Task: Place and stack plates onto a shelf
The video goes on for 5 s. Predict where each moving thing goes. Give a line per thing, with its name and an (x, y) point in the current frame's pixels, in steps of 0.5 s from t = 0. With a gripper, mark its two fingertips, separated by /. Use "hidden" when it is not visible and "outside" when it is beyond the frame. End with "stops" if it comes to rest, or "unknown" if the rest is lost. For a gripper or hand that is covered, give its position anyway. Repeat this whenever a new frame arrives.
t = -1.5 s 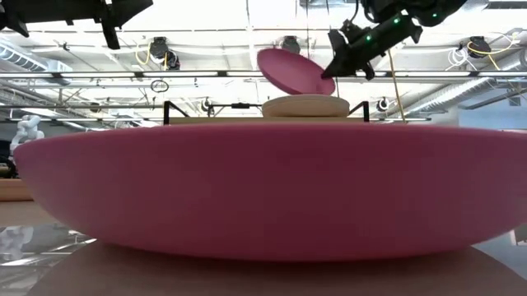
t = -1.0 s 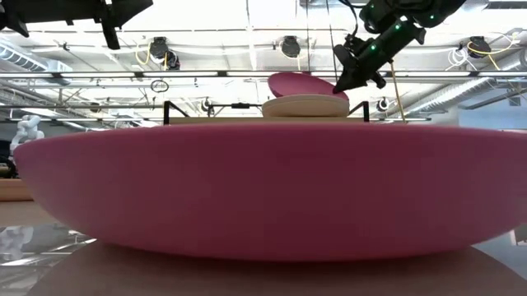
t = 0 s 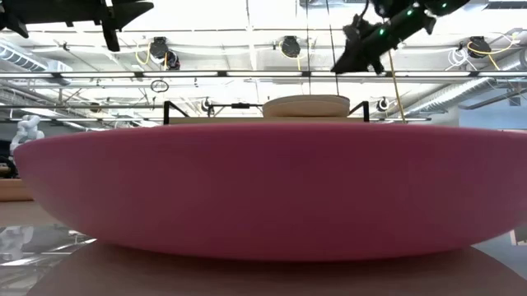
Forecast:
robot's left gripper: (155, 5)/outside (171, 18)/(169, 10) (190, 19)/(187, 10) (208, 57)/(204, 47) (229, 130)/(228, 123) (237, 136)/(235, 128) (238, 138)/(236, 131) (232, 172)/(231, 167) (231, 164)/(229, 155) (227, 173)/(226, 165) (228, 160)/(228, 152)
robot's right gripper: (333, 71)/(336, 74) (332, 26)/(333, 32) (339, 14)/(338, 21) (348, 28)/(346, 35) (352, 17)/(349, 24) stops

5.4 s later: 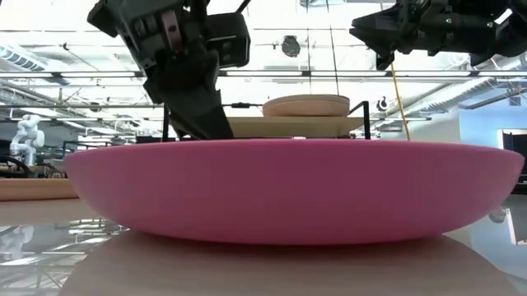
magenta plate: (294, 189) (299, 190) (294, 189) (249, 183) (232, 157) (255, 99) (279, 42) (294, 61) (304, 89) (306, 96) (306, 96)
robot's left gripper: (233, 152)/(233, 145) (226, 182)/(227, 178) (221, 187)/(220, 183) (224, 185)/(224, 184) (252, 100)/(252, 100) (253, 48)/(253, 47) (253, 45)/(253, 45) (273, 76)/(273, 75) (270, 102)/(272, 100) (269, 93)/(277, 86) (281, 80)/(289, 73)
robot's right gripper: (352, 22)/(349, 29) (353, 22)/(349, 28) (352, 22)/(349, 29) (353, 20)/(349, 27) (355, 7)/(352, 15) outside outside outside outside outside outside

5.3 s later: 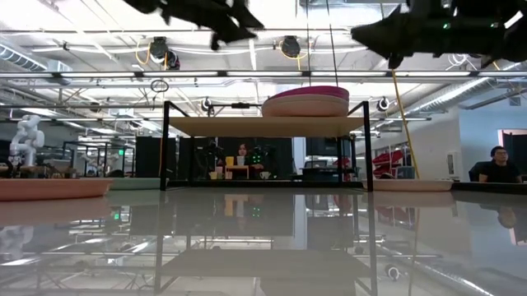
robot's left gripper: (259, 35)/(265, 26) (210, 23)/(215, 12) (207, 22)/(211, 11) (200, 28)/(204, 17) (171, 83)/(175, 76) (152, 104)/(156, 98) (156, 100)/(161, 94) (163, 93)/(168, 86) (164, 91)/(169, 84) (171, 77)/(176, 68) (170, 73)/(175, 63)
robot's right gripper: (352, 31)/(352, 36) (329, 62)/(330, 64) (323, 94)/(325, 95) (332, 46)/(333, 48) (348, 37)/(347, 39) (347, 39)/(346, 42) (358, 73)/(357, 75) (368, 67)/(367, 69) (387, 85)/(385, 88) (397, 82)/(395, 84) (420, 148)/(417, 149)

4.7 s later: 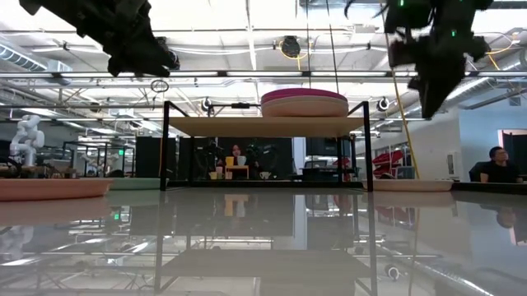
beige plate: (408, 185) (408, 185) (408, 185) (408, 185) (410, 185) (412, 165) (384, 107) (324, 31) (258, 44) (224, 74) (220, 95)
robot's left gripper: (171, 75)/(176, 66) (170, 72)/(175, 62) (170, 72)/(175, 63) (170, 72)/(175, 63) (170, 72)/(175, 63) (174, 80)/(179, 72) (182, 72)/(187, 63) (192, 64)/(197, 55) (159, 52)/(164, 44) (147, 52)/(152, 43) (147, 52)/(153, 44)
robot's right gripper: (426, 113)/(424, 115) (415, 158)/(412, 155) (411, 172)/(409, 166) (413, 180)/(412, 176) (418, 183)/(418, 182) (411, 170)/(411, 170) (378, 102)/(378, 102) (321, 19)/(321, 19) (255, 17)/(255, 17) (225, 72)/(225, 72) (226, 94)/(226, 94)

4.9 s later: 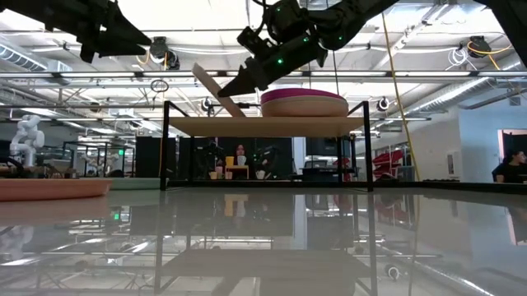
beige plate: (219, 92) (223, 106) (225, 114) stops
pale green plate: (125, 183) (125, 183) (125, 183) (125, 183) (125, 183) (125, 183) (125, 183) (124, 170) (128, 183) (127, 183) (122, 182)
robot's left gripper: (148, 52)/(153, 44) (147, 53)/(152, 44) (147, 53)/(152, 44) (146, 65)/(151, 57) (134, 107)/(137, 103) (109, 139)/(113, 144) (124, 165)/(131, 172) (103, 183)/(111, 191) (116, 182)/(123, 189) (119, 174)/(125, 182) (117, 180)/(124, 187)
robot's right gripper: (225, 93)/(225, 93) (231, 101)/(231, 101) (228, 97)/(229, 96) (251, 10)/(251, 13) outside outside outside outside outside outside outside

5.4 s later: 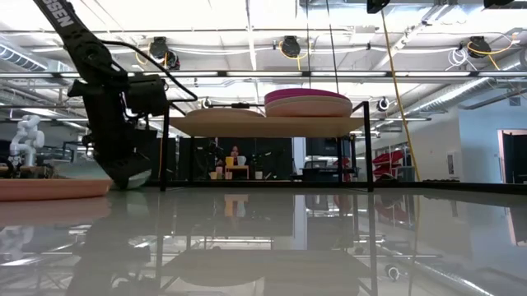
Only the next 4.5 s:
pale green plate: (104, 175) (109, 128) (168, 70) (210, 83) (224, 104) (225, 109) stops
robot's left gripper: (122, 190)/(124, 192) (137, 132)/(137, 132) (182, 51)/(183, 51) (227, 73)/(227, 73) (226, 100)/(226, 100) (226, 96)/(226, 96) (224, 5)/(226, 1) outside outside outside
robot's right gripper: outside outside outside outside outside outside outside outside outside/(431, 8) outside

